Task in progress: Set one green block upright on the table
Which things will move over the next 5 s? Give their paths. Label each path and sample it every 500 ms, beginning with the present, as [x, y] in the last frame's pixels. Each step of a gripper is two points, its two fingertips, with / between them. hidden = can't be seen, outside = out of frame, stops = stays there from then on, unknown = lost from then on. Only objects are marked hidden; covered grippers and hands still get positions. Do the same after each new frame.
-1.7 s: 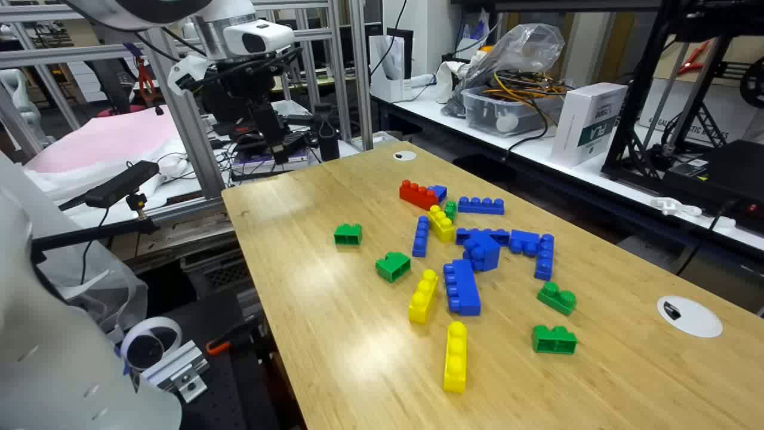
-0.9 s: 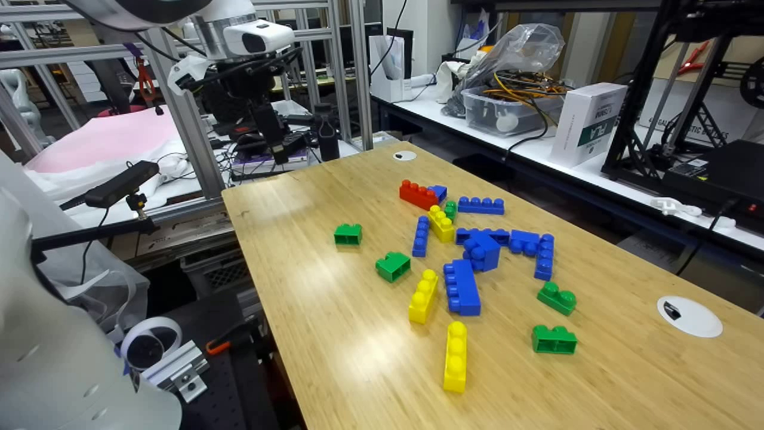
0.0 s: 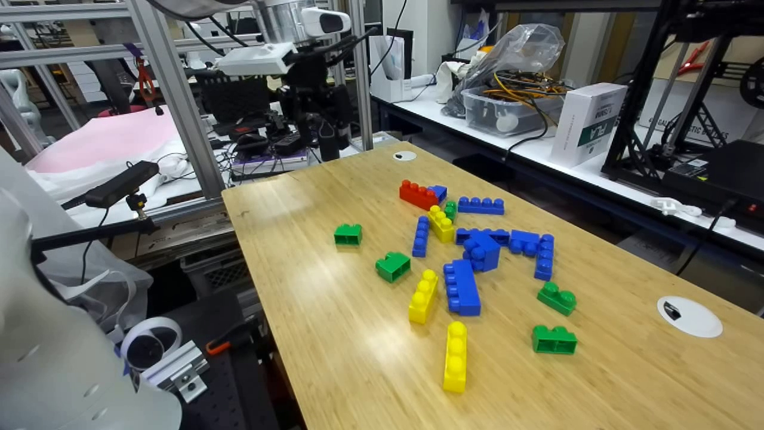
gripper: [345, 146]/[311, 142] [387, 150]/[345, 152] [411, 177]/[367, 186] [410, 191]/[368, 201] [410, 191]/[368, 201] [409, 202]/[368, 211] [406, 215]/[368, 226] [400, 227]/[367, 240] [399, 236]/[368, 249] [399, 241]/[372, 256] [398, 243]/[374, 260]

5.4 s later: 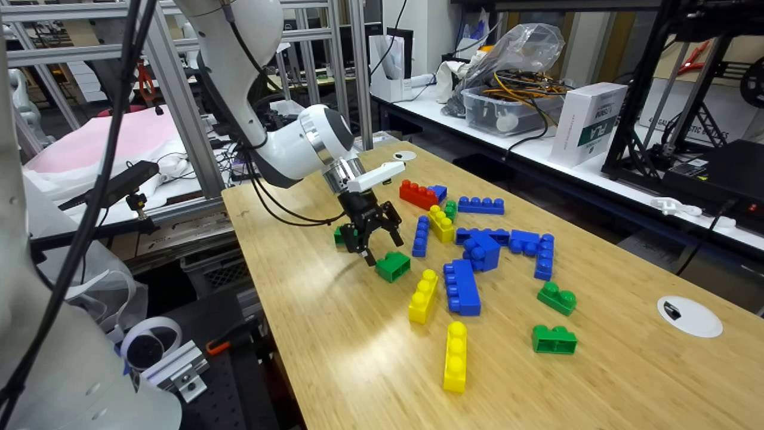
green two-stud block: [393, 266] [393, 266] [394, 266] [394, 266] [394, 266] [394, 266] [393, 267] [391, 255] [383, 233] [375, 221] [369, 218]
gripper: [398, 245]/[374, 263] [400, 244]/[376, 264] [403, 246]/[378, 265] [402, 245]/[378, 265] [402, 251]/[378, 271] [401, 252]/[377, 271] [400, 258]/[382, 272] [400, 249]/[382, 264] [392, 221]/[372, 237] [387, 208]/[364, 223] [383, 219]/[358, 231]

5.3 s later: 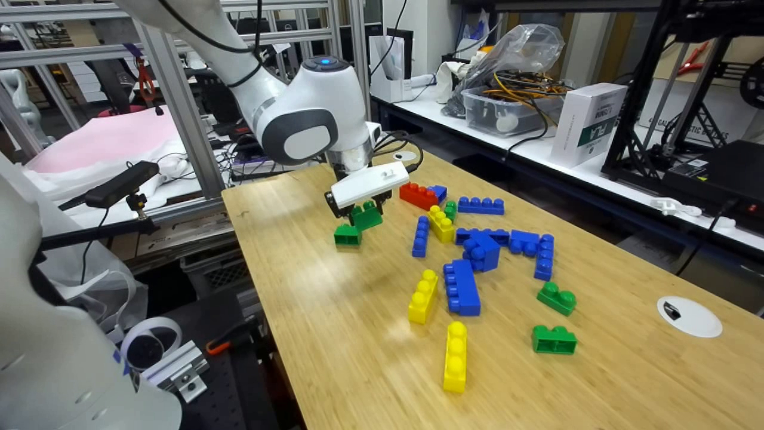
green two-stud block: [365, 216] [377, 209] [377, 222] [375, 228] [376, 237] [376, 243] stops
gripper: [378, 213]/[354, 223] [390, 205]/[365, 216] [392, 219]/[366, 230] [387, 224]/[362, 235] [388, 232]/[365, 244] [387, 240]/[366, 251] stops

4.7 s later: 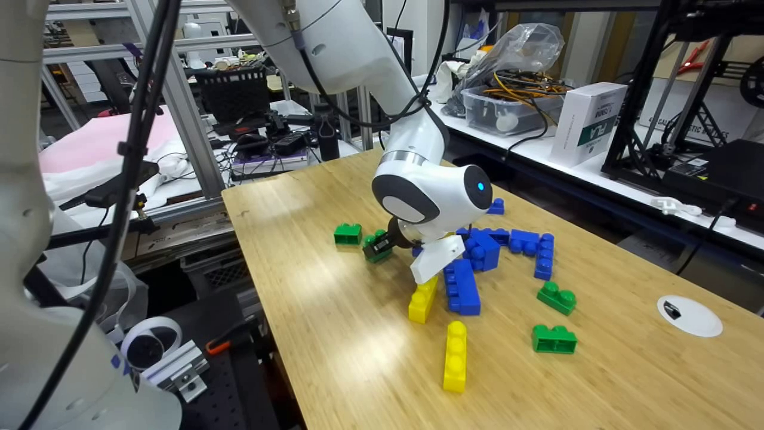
gripper: [386, 243]/[367, 255] [386, 242]/[368, 255] [386, 242]/[368, 255] [386, 242]/[368, 255] [389, 242]/[366, 258] [391, 241]/[366, 259] [385, 231]/[360, 249] [384, 224]/[356, 242] [392, 221]/[361, 238] [405, 237]/[369, 252] [430, 246]/[389, 257]

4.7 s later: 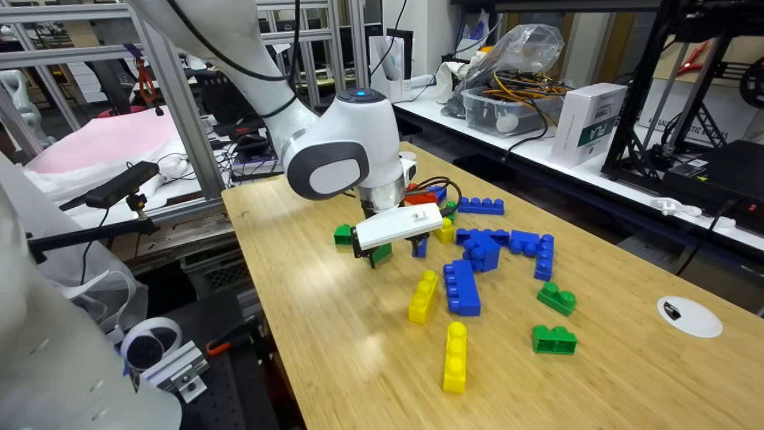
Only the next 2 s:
gripper: [412, 250]/[374, 263] [432, 230]/[390, 242] [399, 190]/[357, 200] [395, 187]/[352, 196] [395, 187]/[352, 196]

